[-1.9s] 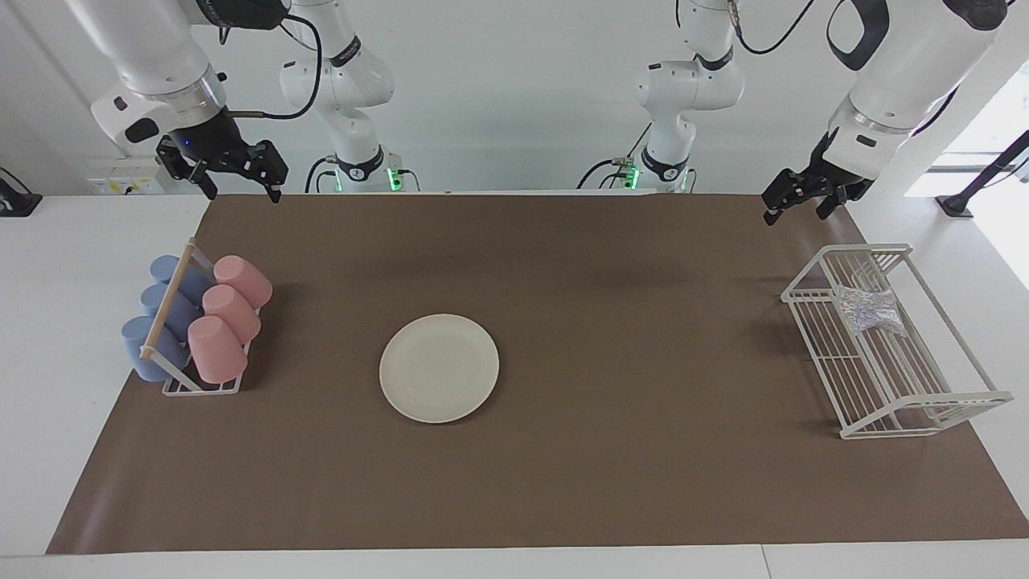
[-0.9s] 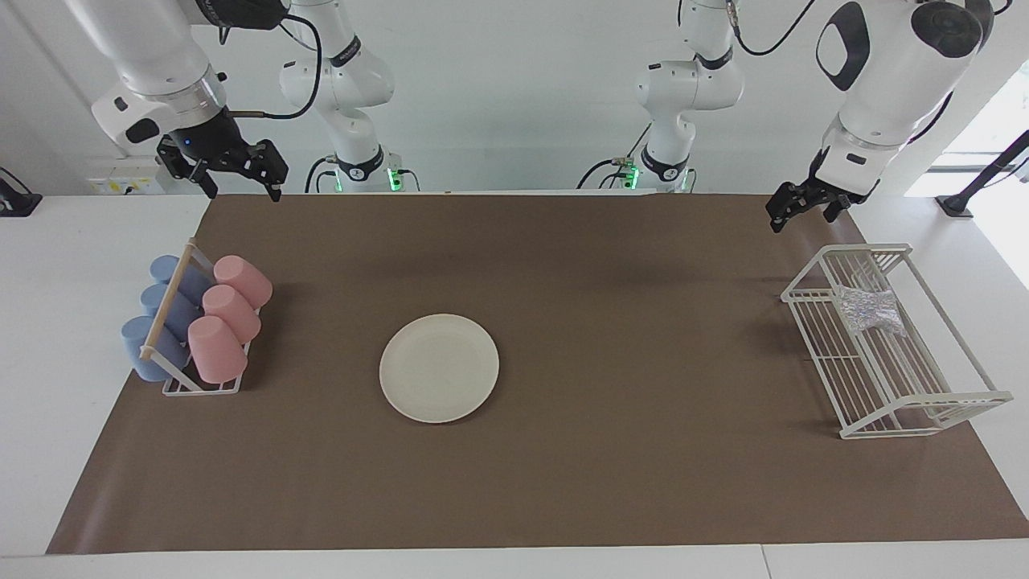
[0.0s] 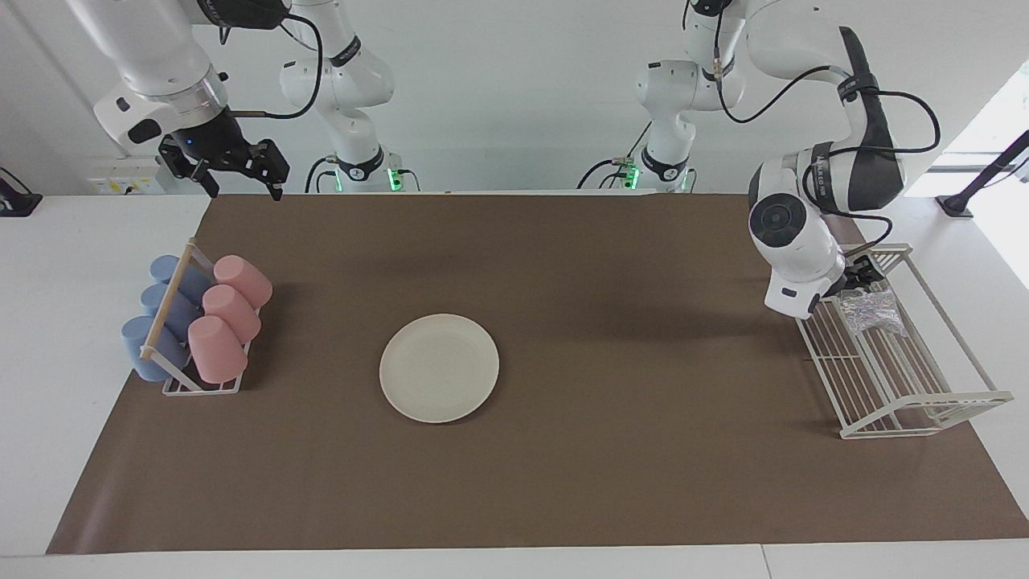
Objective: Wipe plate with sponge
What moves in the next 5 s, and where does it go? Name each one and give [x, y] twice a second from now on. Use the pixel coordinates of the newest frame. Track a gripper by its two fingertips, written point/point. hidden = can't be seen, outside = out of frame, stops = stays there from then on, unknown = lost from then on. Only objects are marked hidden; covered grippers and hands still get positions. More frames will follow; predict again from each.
silver mesh sponge: [870, 310] [870, 310] [872, 312] [877, 314] [874, 306] [811, 277] [767, 251] [705, 228] [647, 201] [609, 199] [600, 198]
robot's left gripper: [814, 307]/[866, 287] [825, 318]/[878, 298] [829, 320]/[877, 302] [855, 314]/[860, 312] [865, 303]/[866, 302] [812, 272]/[814, 271] [781, 243]/[782, 243] [729, 222]/[729, 222] [673, 191]/[673, 192] [631, 193]/[631, 194] [624, 191]/[624, 192]
robot's right gripper: [217, 193]/[276, 197] [220, 193]/[279, 197] [221, 192]/[279, 198] [221, 192]/[279, 198] [222, 190]/[278, 200] [263, 184]/[309, 204] [311, 174]/[344, 202] [391, 148]/[411, 184] [475, 145]/[493, 177] [530, 151]/[538, 183] [574, 151]/[584, 181]

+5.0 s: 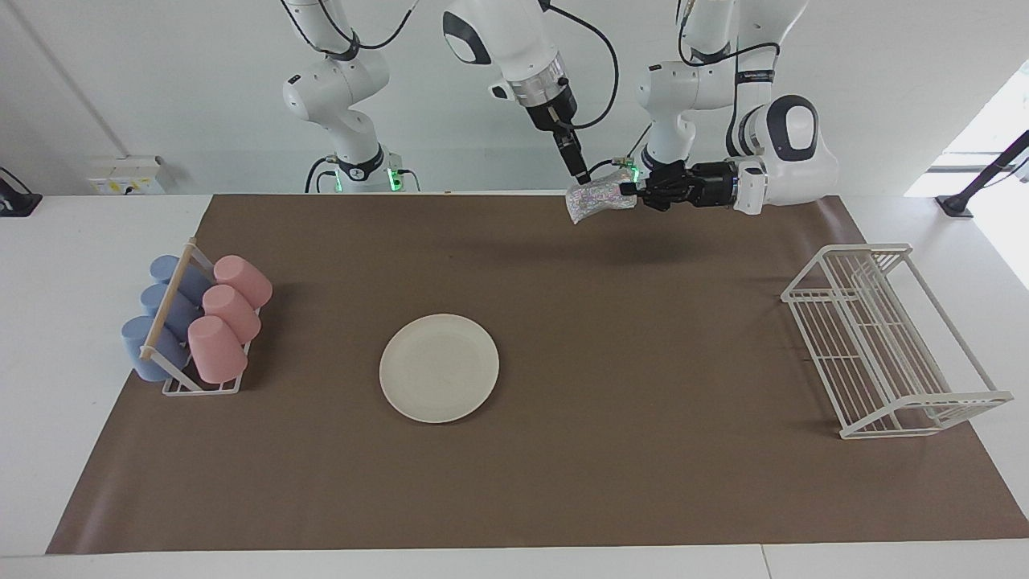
silver mesh sponge: [600, 198] [600, 196] [600, 195] [600, 195] [599, 195] [597, 195] [576, 213] [516, 277] [477, 321] [452, 341] [435, 352]
robot's left gripper: [624, 190]/[624, 191] [624, 187]/[624, 188] [624, 187]/[624, 188] [624, 186]/[624, 187] [625, 186]/[624, 187] [623, 185]/[622, 186] [627, 176]/[623, 192] [635, 175]/[634, 201] [652, 200]/[664, 223] [694, 226]/[722, 241] [737, 250]/[776, 256]
robot's right gripper: [576, 153]/[586, 182] [583, 167]/[593, 196] [588, 173]/[597, 203] [594, 184]/[601, 212] [601, 195]/[605, 207] [600, 198]/[601, 202] [580, 209]/[582, 212] [515, 284]/[518, 287] [472, 324]/[475, 326] [446, 346]/[449, 348] [418, 362]/[421, 364]

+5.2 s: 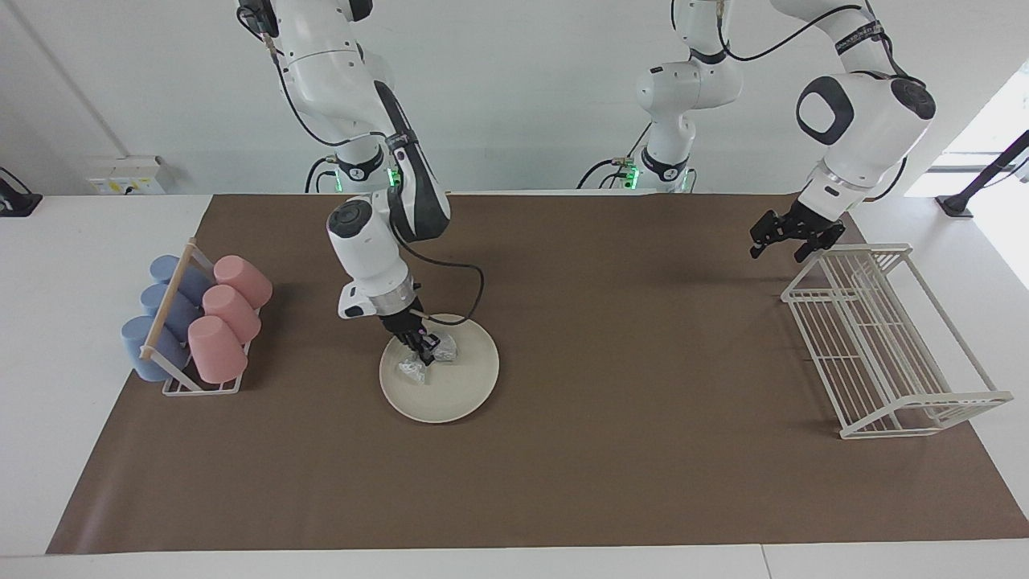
silver mesh sponge: [428, 357] [459, 351] [420, 364] [443, 357] [448, 356] [429, 361] [454, 349] [471, 301] [528, 214] [549, 194] [553, 196]
robot's left gripper: [756, 255]/[797, 258] [761, 256]/[802, 259] [760, 256]/[801, 259] [760, 256]/[801, 259] [757, 257]/[798, 260] [757, 257]/[798, 260] [757, 257]/[798, 260] [736, 258]/[769, 260] [691, 231]/[702, 243] [662, 196]/[662, 219] [618, 179]/[614, 207]
robot's right gripper: [425, 362]/[429, 364] [457, 355]/[460, 358] [411, 373]/[415, 375] [447, 361]/[451, 362] [429, 368]/[433, 369] [420, 371]/[424, 372] [450, 357]/[454, 359] [475, 281]/[479, 284] [533, 195]/[536, 198] [549, 199]/[552, 203] [549, 199]/[552, 203]

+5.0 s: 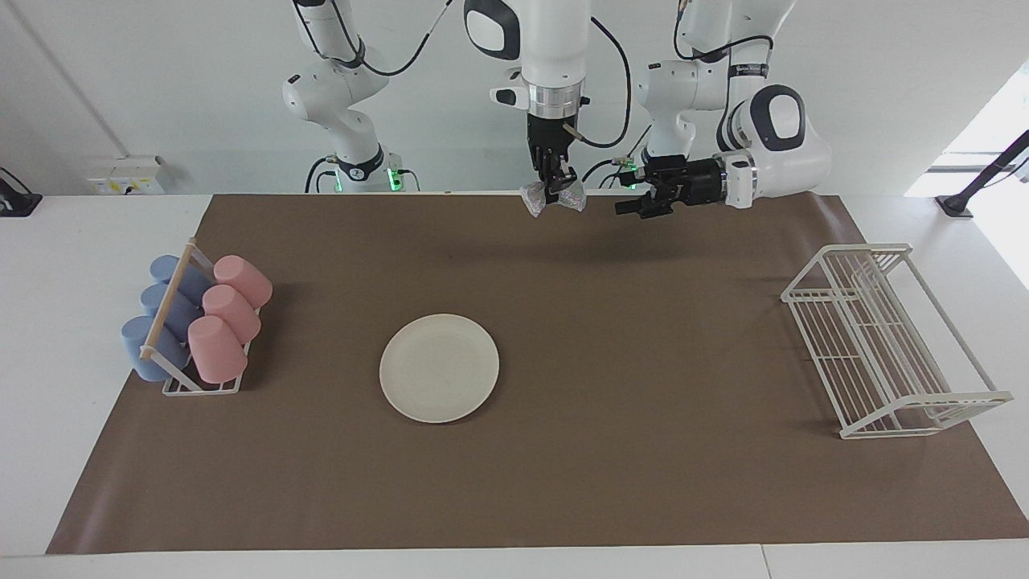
silver mesh sponge: [553, 196] [553, 196] [553, 196] [555, 196] [563, 201] [592, 219] [645, 236] [717, 252] [792, 256] [899, 245] [919, 280]
robot's left gripper: [623, 181]/[618, 208] [577, 169]/[576, 198] [570, 182]/[570, 194] [571, 185]/[571, 187] [577, 188]/[577, 190] [607, 209]/[607, 210] [657, 224]/[658, 224] [737, 238]/[739, 238] [807, 232]/[809, 232] [905, 213]/[909, 211] [908, 268]/[911, 266]
robot's right gripper: [549, 199]/[552, 203] [549, 199]/[552, 203] [549, 199]/[552, 203] [548, 198]/[552, 204] [493, 184]/[521, 213] [324, 176]/[373, 198] [251, 184]/[310, 192] [231, 193]/[290, 197] [227, 193]/[286, 197] stops

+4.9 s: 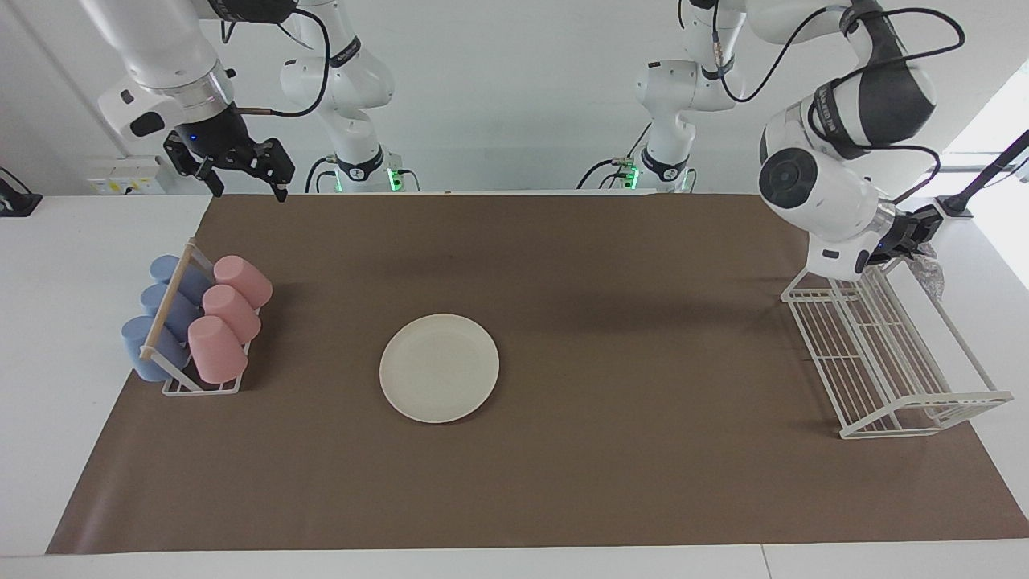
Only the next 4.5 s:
silver mesh sponge: [928, 269] [894, 307] [879, 310] [874, 310] stops
robot's left gripper: [914, 256]/[917, 255] [880, 297]/[883, 295] [862, 301]/[864, 299] [844, 311]/[864, 292] [822, 320]/[861, 284] [818, 297]/[857, 258] [828, 225]/[874, 200] [773, 194]/[819, 185] [786, 221]/[833, 213] [777, 218]/[824, 210]

